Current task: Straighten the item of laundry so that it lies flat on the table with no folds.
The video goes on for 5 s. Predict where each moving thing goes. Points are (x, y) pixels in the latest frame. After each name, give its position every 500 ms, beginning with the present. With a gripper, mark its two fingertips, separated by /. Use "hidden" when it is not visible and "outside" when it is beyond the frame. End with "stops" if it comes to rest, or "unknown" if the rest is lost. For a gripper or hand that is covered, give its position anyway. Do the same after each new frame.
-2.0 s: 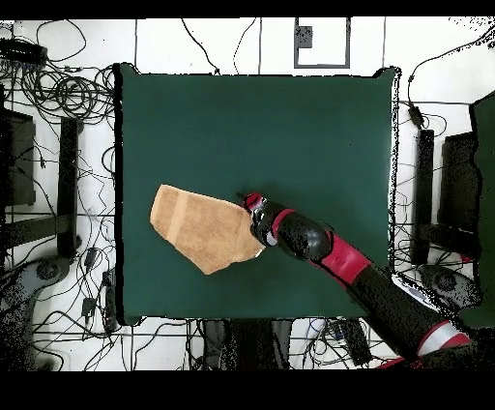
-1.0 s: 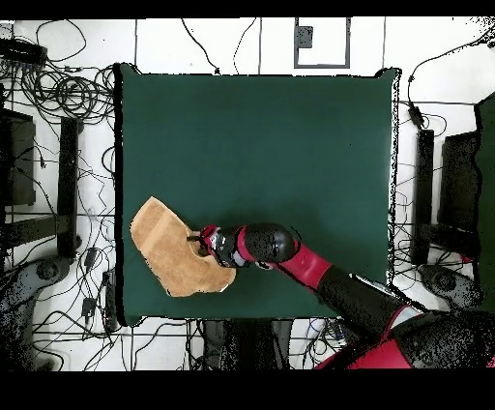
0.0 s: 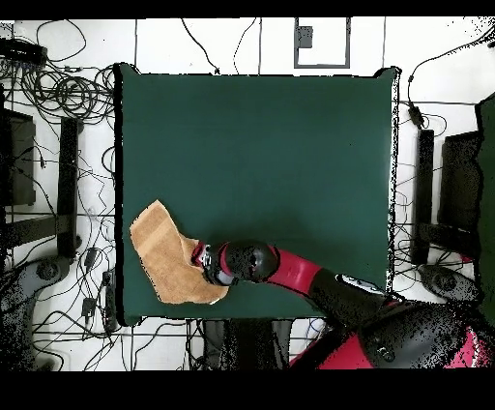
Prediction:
gripper: (191, 260)/(191, 260) (191, 260)/(191, 260) (192, 260)/(192, 260) (198, 258)/(199, 259) (198, 253)/(208, 260) (195, 250)/(204, 258) (174, 254)/(180, 264) (170, 260)/(177, 269) (181, 252)/(188, 260) (182, 246)/(190, 255) (184, 241)/(194, 247)

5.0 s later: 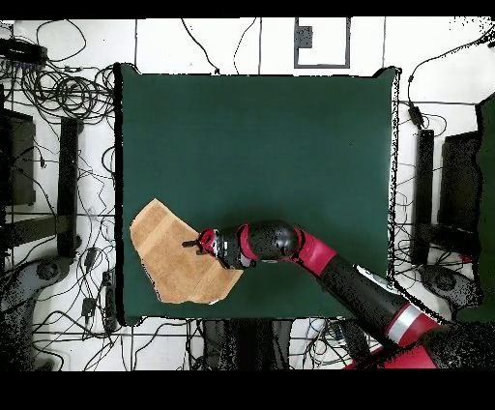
tan towel: (179, 255) (179, 255) (179, 255) (179, 255) (180, 255) (191, 242) (218, 214) (234, 207) stops
gripper: (183, 244)/(193, 250) (186, 230)/(197, 234) (184, 233)/(196, 234) (182, 235)/(196, 234) (183, 232)/(197, 233) (197, 215)/(210, 218) (247, 191)/(259, 197) (273, 190)/(285, 197) (285, 187)/(298, 194) (295, 183)/(309, 186) (279, 180)/(292, 182)

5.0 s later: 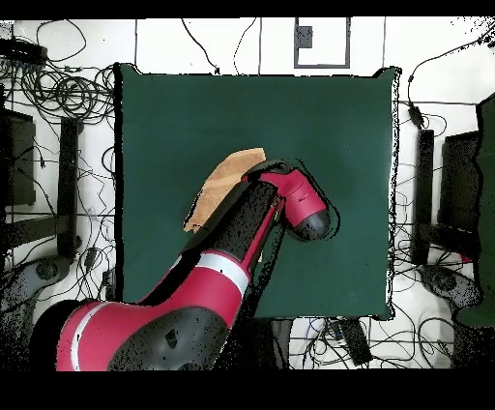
tan towel: (234, 207) (234, 207) (231, 209) (220, 213) (209, 216) (203, 218) stops
gripper: (279, 179)/(293, 182) (274, 181)/(287, 185) (256, 196)/(268, 200) (235, 210)/(246, 214) (225, 212)/(236, 217) (212, 222)/(220, 225) (215, 226)/(215, 226) (221, 228)/(221, 228) (222, 228)/(222, 228) (223, 228)/(223, 228) (227, 228)/(227, 228)

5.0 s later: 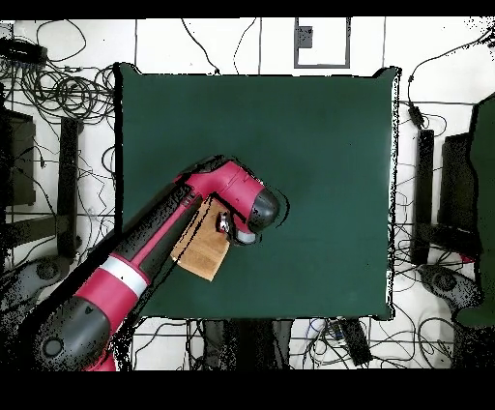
tan towel: (203, 220) (210, 220) (217, 220) (223, 220) (225, 220) (226, 220) (228, 220) (229, 220) (230, 220) (238, 219) (257, 215)
gripper: (226, 228)/(226, 228) (232, 228)/(232, 228) (238, 227)/(238, 227) (244, 227)/(244, 227) (246, 227)/(246, 227) (249, 227)/(249, 227) (252, 228)/(252, 228) (254, 228)/(254, 228) (256, 228)/(256, 228) (263, 226)/(263, 226) (290, 216)/(290, 216)

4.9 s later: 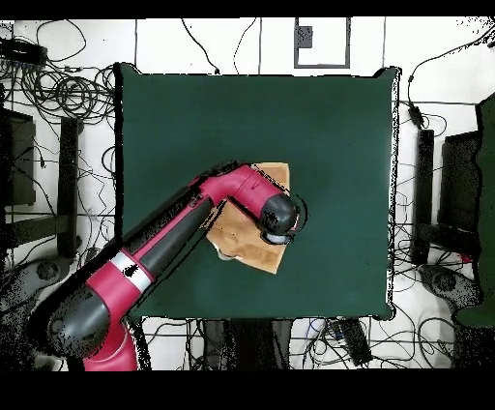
tan towel: (252, 217) (267, 212) (274, 212) (282, 214) (285, 214) (284, 215) (283, 217) (282, 218) (283, 218) (285, 213) (281, 198)
gripper: (276, 221)/(276, 221) (299, 213)/(299, 213) (305, 213)/(305, 213) (314, 217)/(314, 217) (317, 218)/(317, 218) (317, 218)/(317, 218) (314, 222)/(314, 222) (312, 229)/(312, 229) (313, 229)/(313, 229) (317, 224)/(317, 224) (320, 195)/(320, 195)

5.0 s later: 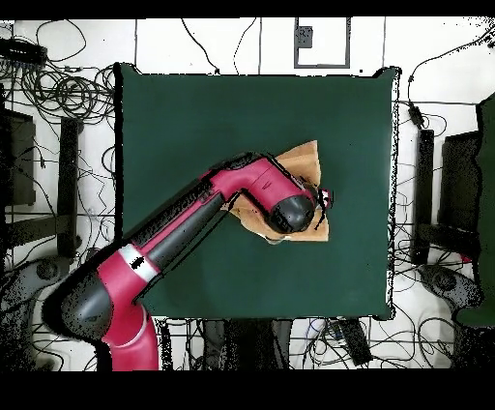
tan towel: (281, 196) (281, 197) (283, 203) (282, 202) (280, 201) (277, 204) (269, 215) (259, 234) (247, 253) (239, 274) (235, 288)
gripper: (317, 189)/(317, 189) (314, 191)/(314, 191) (319, 203)/(319, 203) (313, 209)/(313, 209) (308, 194)/(308, 194) (303, 195)/(303, 195) (279, 234)/(279, 234) (252, 255)/(252, 255) (232, 277)/(232, 277) (234, 314)/(234, 314) (249, 330)/(249, 330)

